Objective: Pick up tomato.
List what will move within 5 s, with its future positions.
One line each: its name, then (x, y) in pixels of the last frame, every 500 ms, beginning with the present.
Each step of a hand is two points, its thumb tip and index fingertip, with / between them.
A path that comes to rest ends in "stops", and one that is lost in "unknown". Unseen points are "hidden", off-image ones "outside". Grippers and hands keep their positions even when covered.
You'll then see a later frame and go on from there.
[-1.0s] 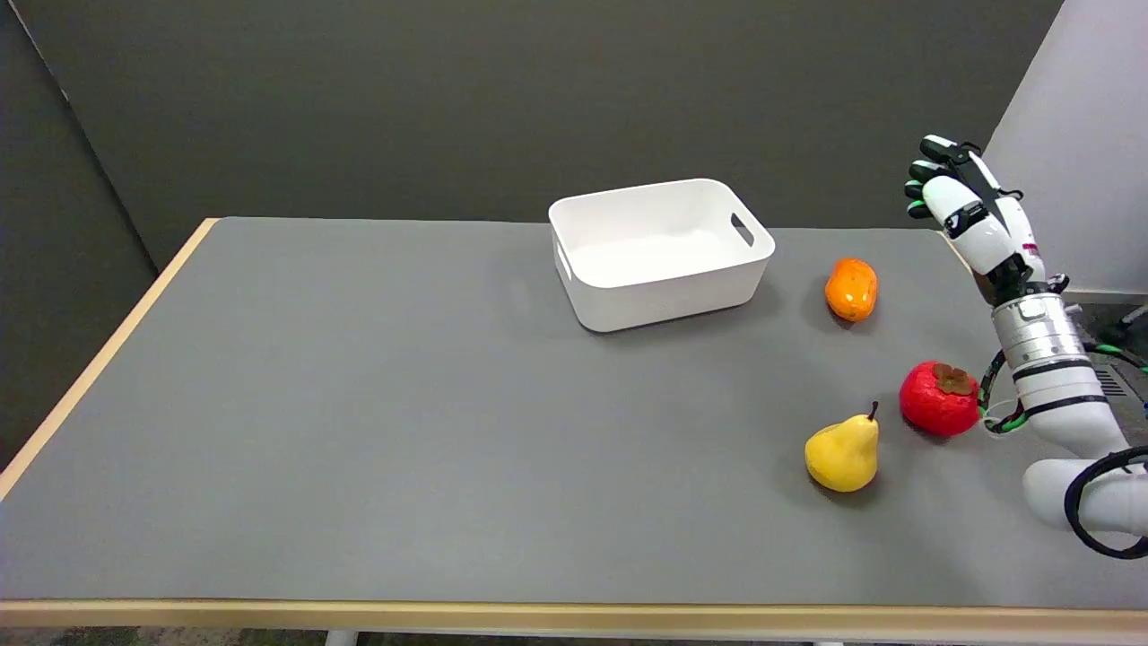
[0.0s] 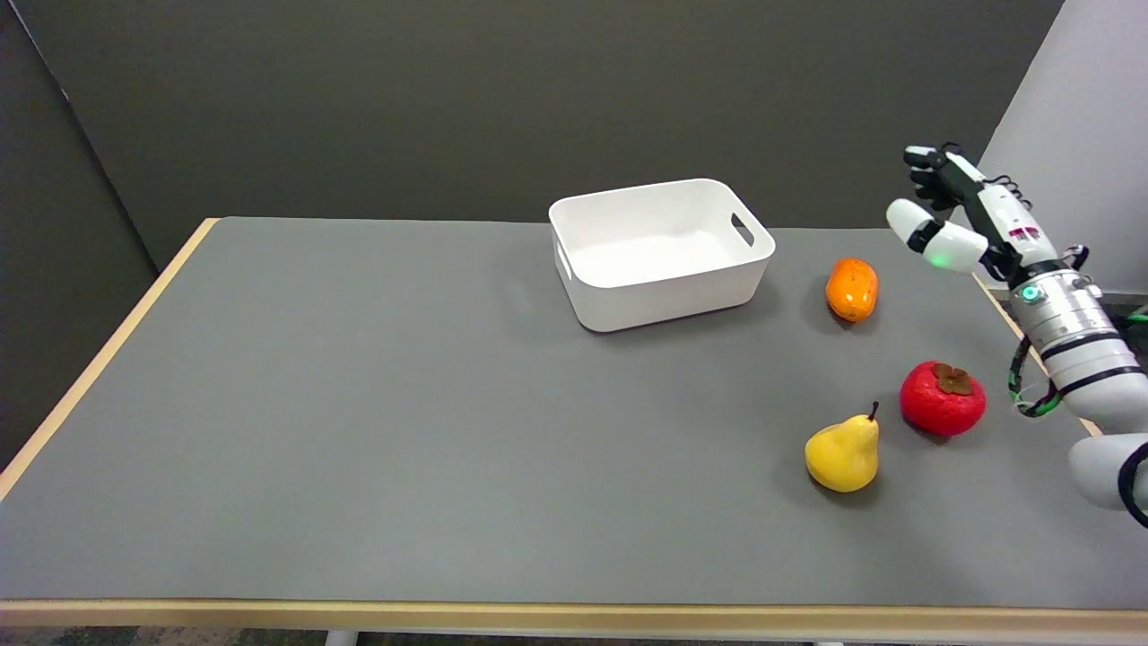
red tomato: (942, 398) (942, 398) (942, 398) (942, 398) (942, 398) (942, 398) (942, 398) (941, 399) (939, 398) (936, 385) (933, 372)
white and black robot hand: (893, 210)/(908, 153) (945, 267)/(972, 221) (997, 316)/(1012, 271) (987, 329)/(999, 285) (976, 343)/(986, 299) (966, 348)/(973, 304) (956, 348)/(960, 303) (937, 372)/(939, 332) (918, 390)/(919, 350) (905, 395)/(922, 343) (892, 399)/(925, 335)

